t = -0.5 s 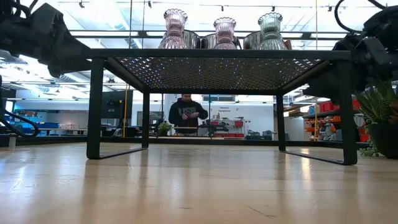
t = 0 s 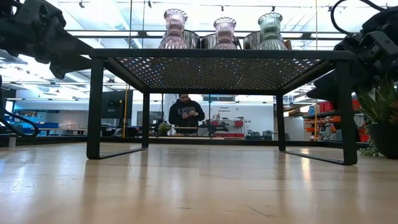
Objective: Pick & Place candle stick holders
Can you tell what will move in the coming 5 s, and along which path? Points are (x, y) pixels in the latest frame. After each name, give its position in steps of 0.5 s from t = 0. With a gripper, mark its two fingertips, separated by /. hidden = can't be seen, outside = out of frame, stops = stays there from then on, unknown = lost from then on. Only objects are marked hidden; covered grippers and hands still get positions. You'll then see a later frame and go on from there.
robot's left gripper: (99, 64)/(96, 52) (99, 63)/(96, 52) (104, 63)/(102, 48) (107, 71)/(110, 60) (107, 70)/(110, 59) stops
robot's right gripper: (316, 90)/(311, 100) (316, 84)/(311, 94) (322, 42)/(314, 55) (329, 37)/(319, 51) stops

